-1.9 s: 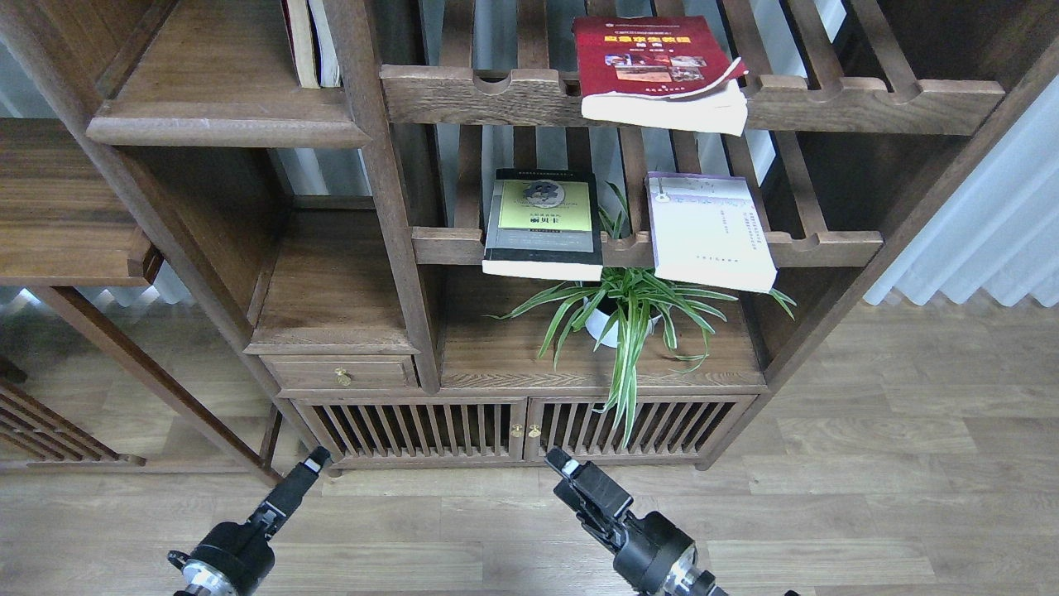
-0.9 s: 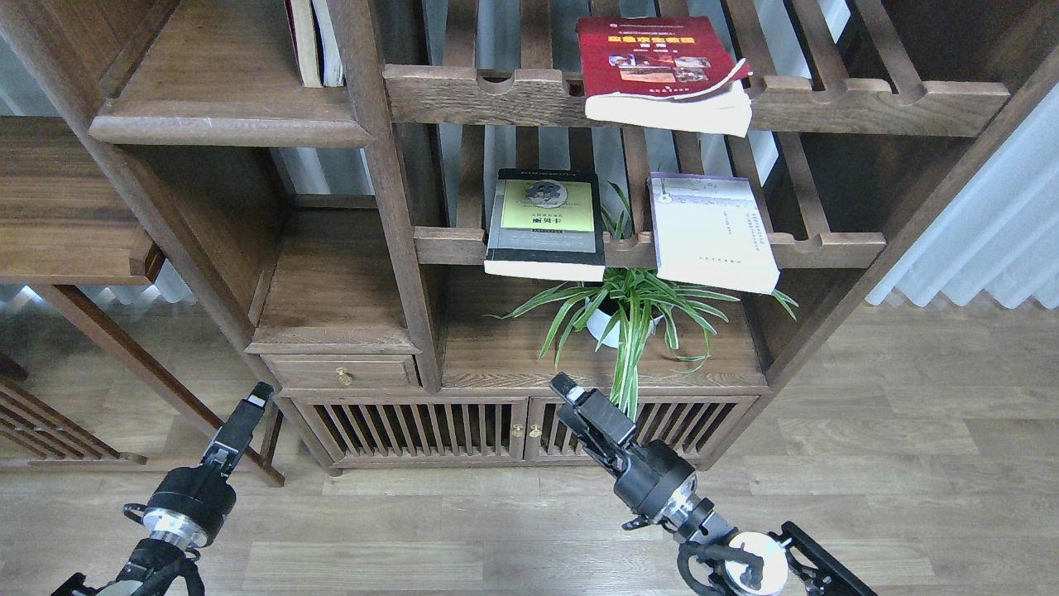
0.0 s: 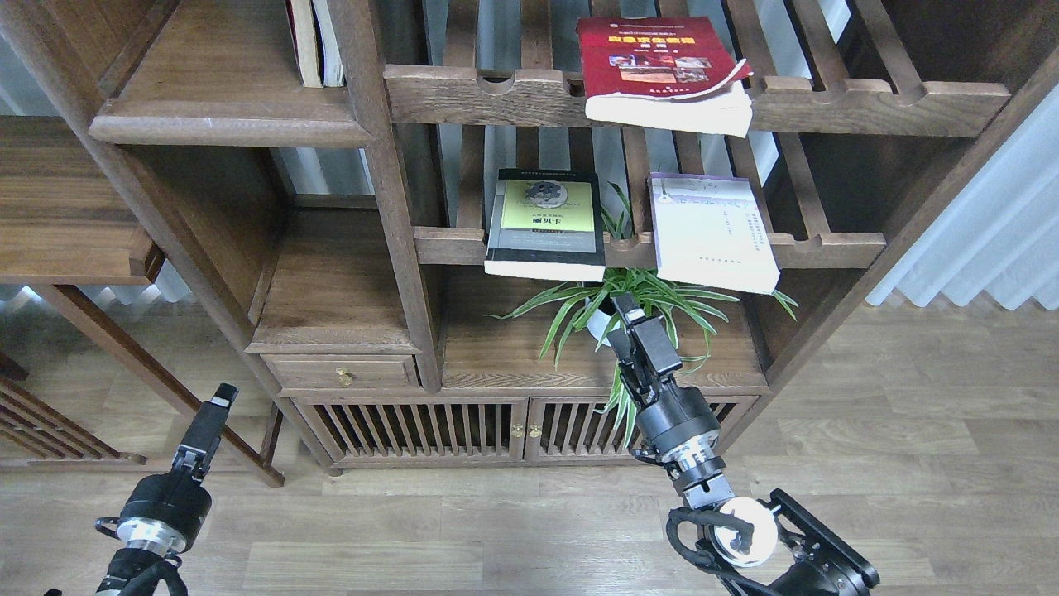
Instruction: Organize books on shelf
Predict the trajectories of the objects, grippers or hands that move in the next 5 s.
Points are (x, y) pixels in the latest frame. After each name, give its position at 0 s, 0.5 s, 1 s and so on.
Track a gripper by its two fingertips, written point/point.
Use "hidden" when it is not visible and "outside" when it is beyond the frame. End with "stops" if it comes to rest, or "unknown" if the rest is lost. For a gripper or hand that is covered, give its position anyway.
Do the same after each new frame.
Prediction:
white and lavender book: (712, 230) (712, 230) (712, 230) (715, 241) (719, 252) (681, 326) (590, 448) (521, 497) (491, 511) stops
robot's left gripper: (196, 389)/(266, 416) (190, 393)/(261, 419) (185, 395)/(256, 420) (180, 407)/(251, 431) (172, 422)/(245, 444) (194, 462)/(262, 486) (266, 474)/(325, 507) (307, 470)/(362, 512) (359, 458)/(415, 499) (392, 474)/(438, 516) (423, 470)/(456, 500)
robot's right gripper: (641, 305)/(577, 333) (692, 283)/(627, 295) (721, 275)/(678, 277) (711, 272)/(699, 272) (704, 273)/(697, 273) (707, 398)/(703, 397) (608, 492)/(603, 494) (541, 538)/(536, 541) (518, 557)/(513, 561) stops

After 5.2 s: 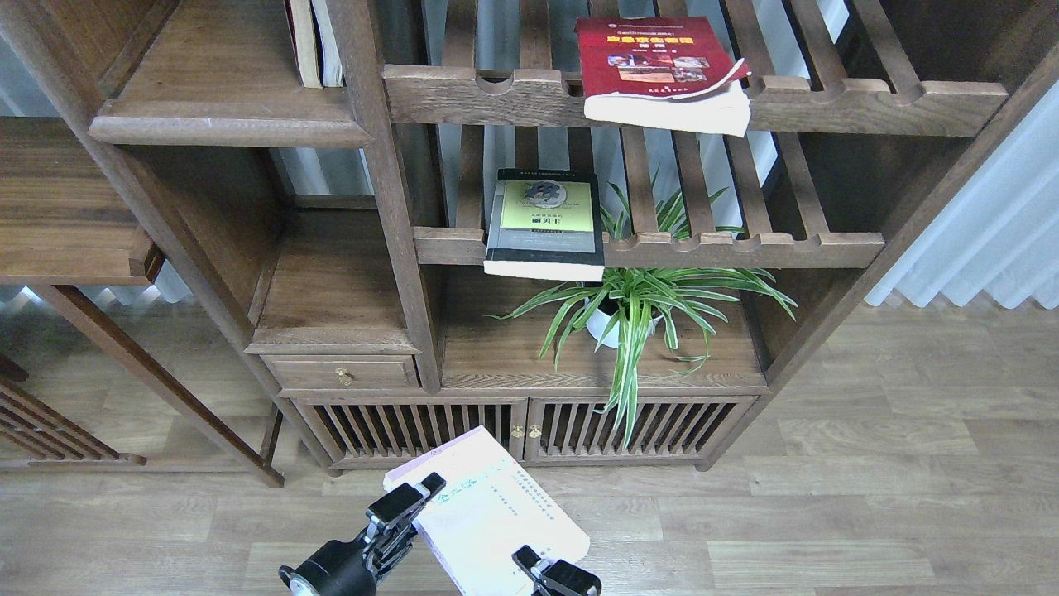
white and lavender book: (487, 517) (412, 467) (283, 377) (157, 285) (142, 99) (138, 29) (153, 10) (221, 6) (205, 4) (228, 7) (259, 19)
robot's left gripper: (437, 478)/(459, 500) (437, 483)/(439, 486) (334, 426)/(337, 428) (114, 247)/(118, 250) outside outside outside outside outside outside outside
robot's right gripper: (515, 562)/(510, 566) (516, 562)/(507, 570) (534, 555)/outside (539, 559)/outside (540, 545)/outside (542, 510)/(491, 565) (559, 414)/(503, 457) (589, 357)/(529, 391) (606, 322)/(544, 350) (604, 295)/(539, 322) (616, 288)/(550, 313)

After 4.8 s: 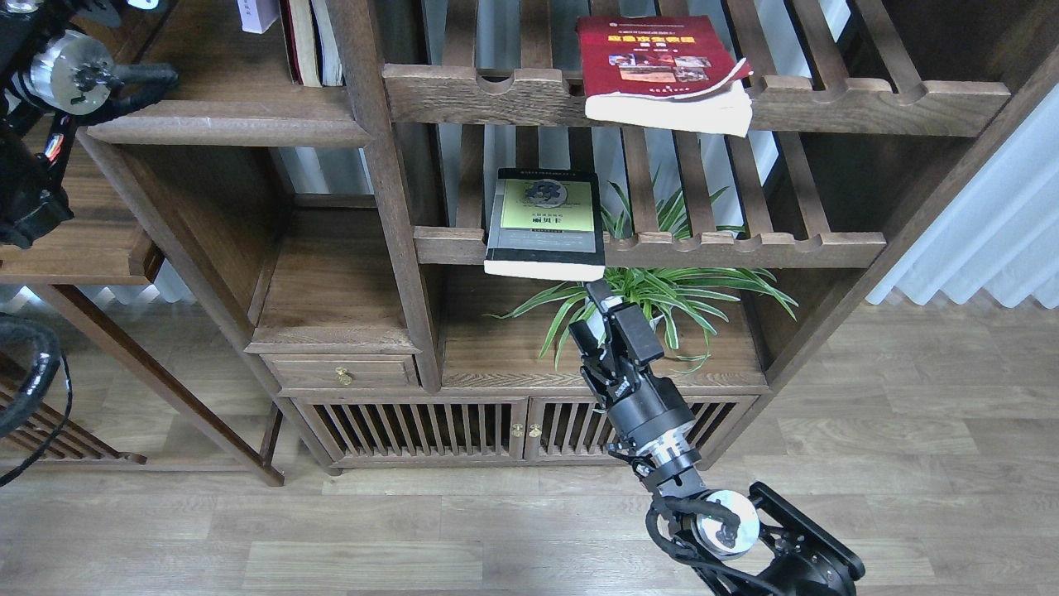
white and lavender book: (256, 10) (263, 35) stops
red book: (660, 73) (660, 73) (660, 73) (660, 73) (673, 66) (670, 71) (670, 71) (670, 71) (670, 70) (670, 63) (719, 114)
robot's left gripper: outside outside outside outside/(52, 162) outside outside outside outside outside outside outside
robot's right gripper: (617, 292)/(551, 316) (603, 275)/(536, 302) (587, 244)/(516, 276) (569, 189)/(493, 227) (640, 120)/(560, 146) (593, 145)/(512, 184) (658, 74)/(570, 104) (691, 71)/(613, 87) (684, 87)/(642, 95) (662, 99)/(657, 99) (738, 195)/(735, 195)

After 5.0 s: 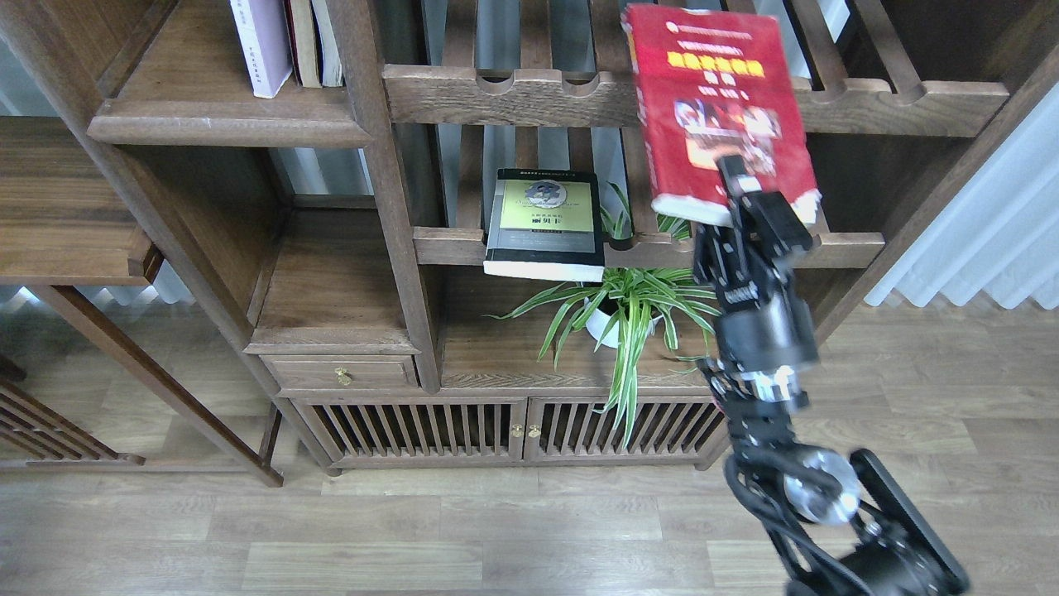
red book: (720, 114) (676, 243) (632, 371) (521, 463) (504, 476) (490, 490) (443, 474) (222, 274) (118, 43) (78, 11) (101, 5)
robot's left gripper: outside (42, 261)/(126, 304) (256, 378)/(318, 413) (377, 407)/(436, 446) (429, 434)/(468, 465) (455, 447)/(473, 463) (418, 437)/(420, 439) (157, 206)/(160, 208) outside outside outside
robot's right gripper: (740, 198)/(736, 198) (782, 366)/(778, 366) (662, 468)/(658, 470) (524, 492)/(520, 495) (511, 504)/(508, 507) (502, 519)/(498, 523) (529, 517)/(474, 573) (531, 533)/(478, 593) (533, 532)/(480, 591) (532, 533)/(479, 593) (532, 514)/(480, 573)

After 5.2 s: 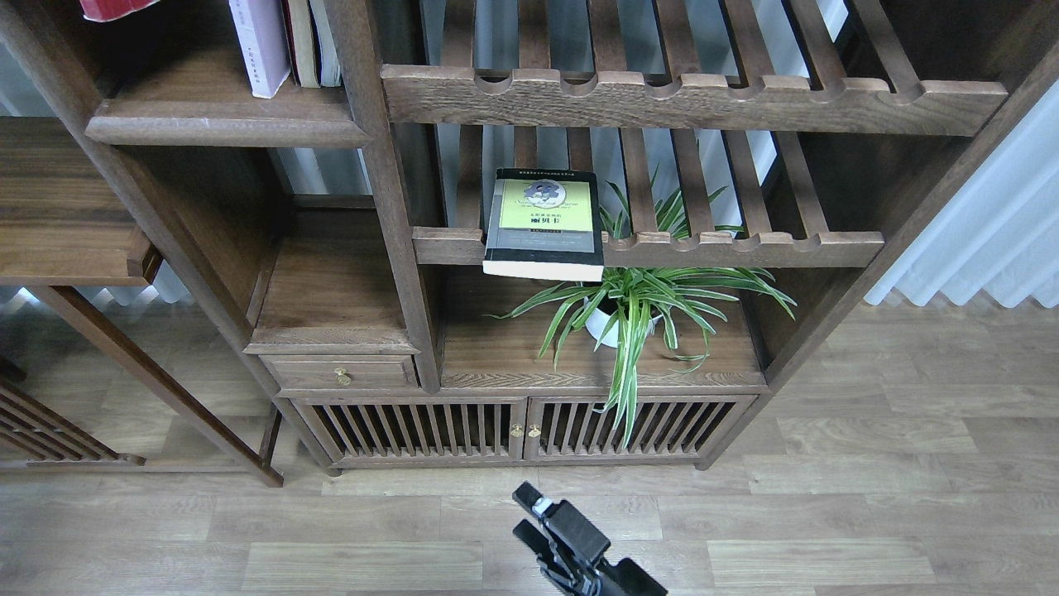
red book: (116, 5) (168, 6) (227, 3) (229, 22) (237, 41) stops
robot's left gripper: outside outside outside outside outside outside (99, 45)/(182, 122) (56, 275)/(134, 323) (25, 285)/(109, 329) (30, 278)/(114, 322) (25, 276)/(110, 320)
robot's right gripper: (541, 480)/(487, 534) (535, 442)/(480, 495) (535, 423)/(480, 474) (528, 422)/(473, 473) (528, 422)/(472, 474) (531, 420)/(474, 471) (523, 373)/(466, 426) (525, 360)/(476, 409) (531, 280)/(482, 324) (548, 255)/(498, 293) (547, 254)/(522, 269)

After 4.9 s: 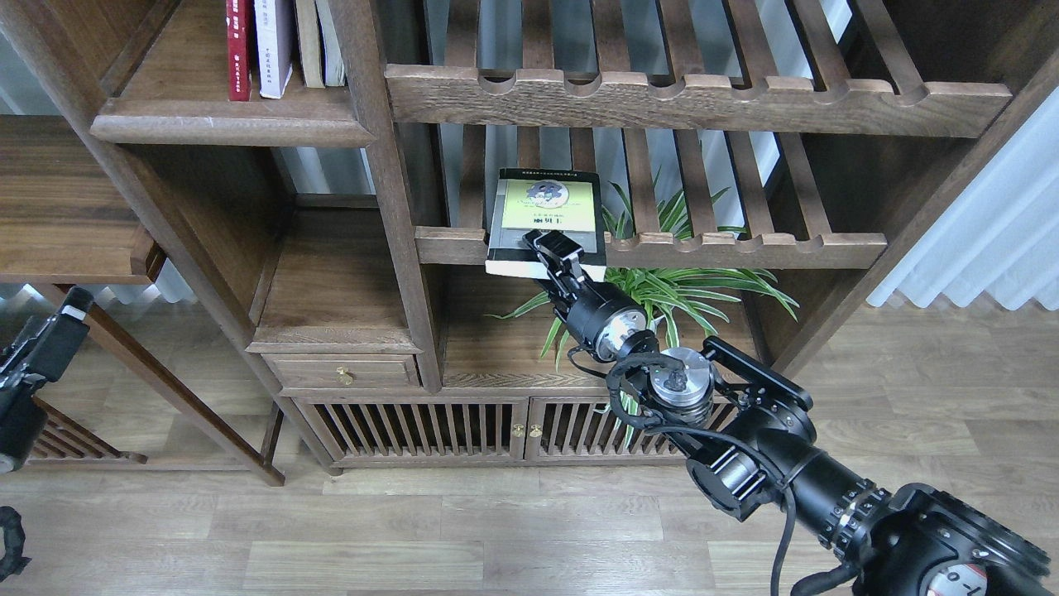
green and black book: (544, 223) (513, 243) (464, 324) (441, 424) (422, 481) (418, 501) (405, 487) (175, 271) (103, 104) hidden hidden
robot's left gripper: (25, 276)/(110, 320) (22, 277)/(108, 320) (64, 356)/(145, 390) (191, 374)/(265, 403) (307, 402)/(368, 443) (378, 440)/(402, 458) (328, 421)/(331, 422) (144, 209)/(145, 211) outside outside outside
robot's right gripper: (546, 254)/(519, 271) (545, 262)/(541, 264) (459, 369)/(456, 371) (464, 491)/(461, 495) (435, 523)/(433, 527) (434, 546)/(432, 551) (468, 495)/(436, 572) (465, 482)/(435, 560) (470, 475)/(439, 552) (471, 474)/(439, 550) (476, 461)/(441, 535)

